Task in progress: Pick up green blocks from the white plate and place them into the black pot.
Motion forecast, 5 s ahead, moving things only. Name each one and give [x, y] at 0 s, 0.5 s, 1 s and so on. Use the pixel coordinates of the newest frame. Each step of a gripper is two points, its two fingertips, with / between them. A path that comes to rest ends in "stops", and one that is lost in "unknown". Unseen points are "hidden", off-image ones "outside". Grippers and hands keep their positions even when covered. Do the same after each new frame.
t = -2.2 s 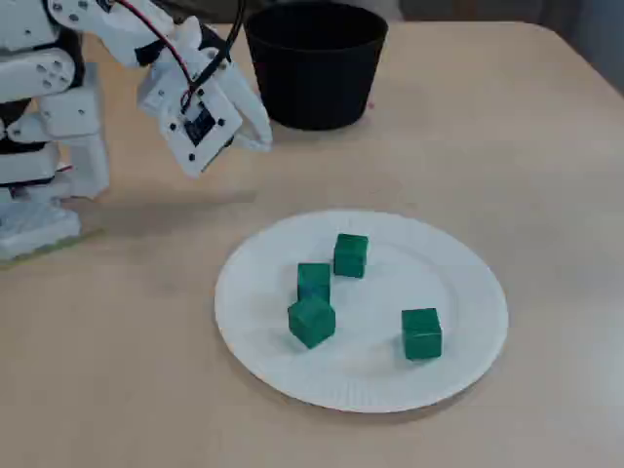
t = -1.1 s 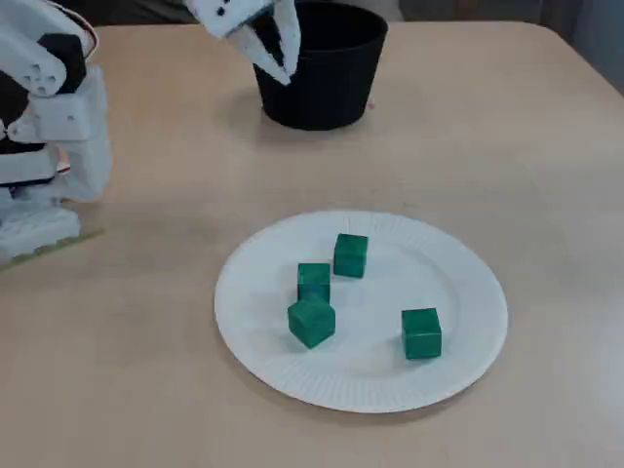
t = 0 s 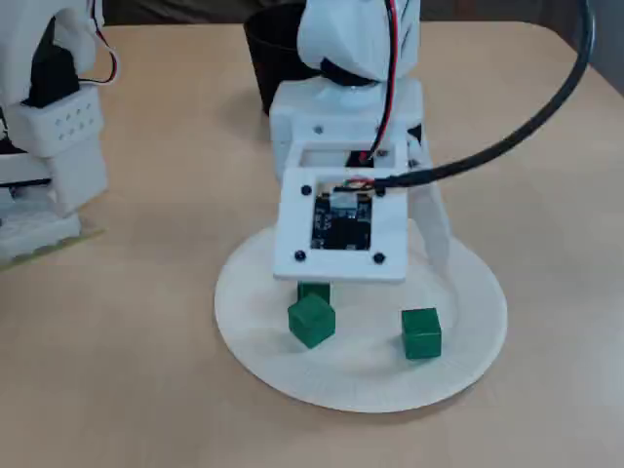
gripper: [337, 274]/[437, 280] [374, 310]/[473, 309] [368, 325]/[459, 326] [406, 344]/[433, 345] [440, 293]/[469, 292] outside outside [330, 13]/outside [337, 50]/[338, 50] [297, 204]/[297, 204] [317, 229]/[317, 229]

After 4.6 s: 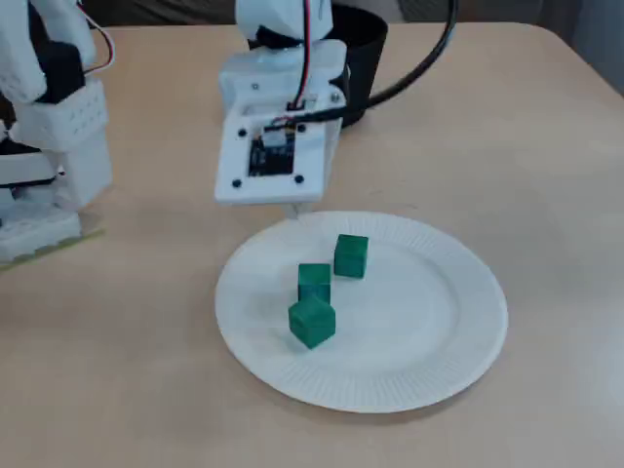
green block: [351, 255] [351, 255] [351, 255] [351, 255] hidden [400, 197] hidden hidden [337, 22] hidden hidden
gripper: [302, 216]/[302, 216] [319, 224]/[319, 224] [318, 220]/[360, 221] [314, 240]/[382, 247] [321, 263]/[386, 273] [353, 260]/[375, 262] [397, 44]/[417, 29] outside [337, 14]/outside [323, 20]/outside [323, 167]/[323, 167]

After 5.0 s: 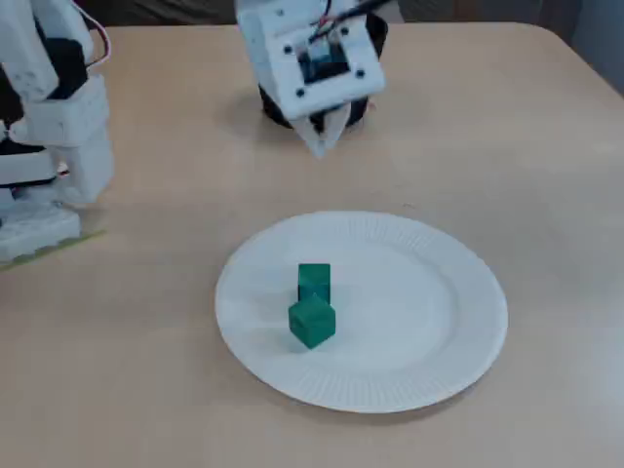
green block: [314, 285] [314, 285] [314, 285] [314, 285] [314, 285] [337, 232] hidden [319, 2] [314, 1] hidden hidden
gripper: [323, 167]/[323, 167] [310, 252]/[310, 252] [299, 259]/[364, 251] [290, 272]/[381, 267] [285, 287]/[366, 286] [290, 296]/[314, 296] [364, 53]/[383, 36] [328, 0]/outside [314, 3]/outside [302, 1]/outside [304, 8]/outside

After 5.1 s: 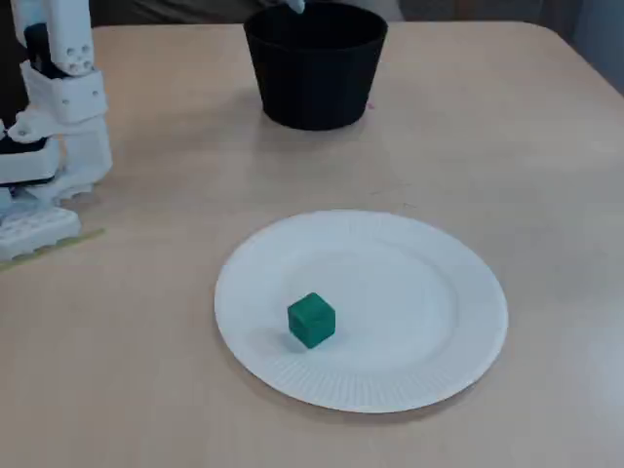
green block: [312, 321] [312, 321] [312, 321] [312, 321] [312, 321] [312, 321] [307, 318] [333, 301] hidden hidden hidden
gripper: [311, 15]/outside [378, 108]/[378, 108] [318, 199]/[318, 199] [258, 253]/[283, 288] [252, 268]/[303, 327] [275, 303]/[319, 343] [303, 308]/[324, 324] [317, 304]/[335, 316] [418, 96]/[441, 86] outside outside

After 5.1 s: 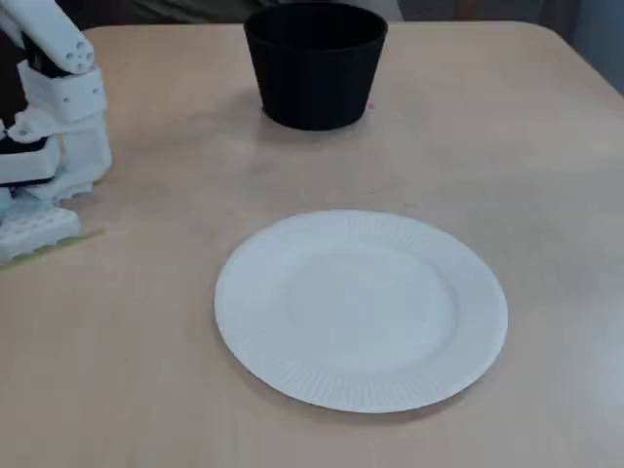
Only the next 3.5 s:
gripper: outside outside outside [295, 31]/[295, 31] [271, 138]/[271, 138] [263, 160]/[263, 160] stops

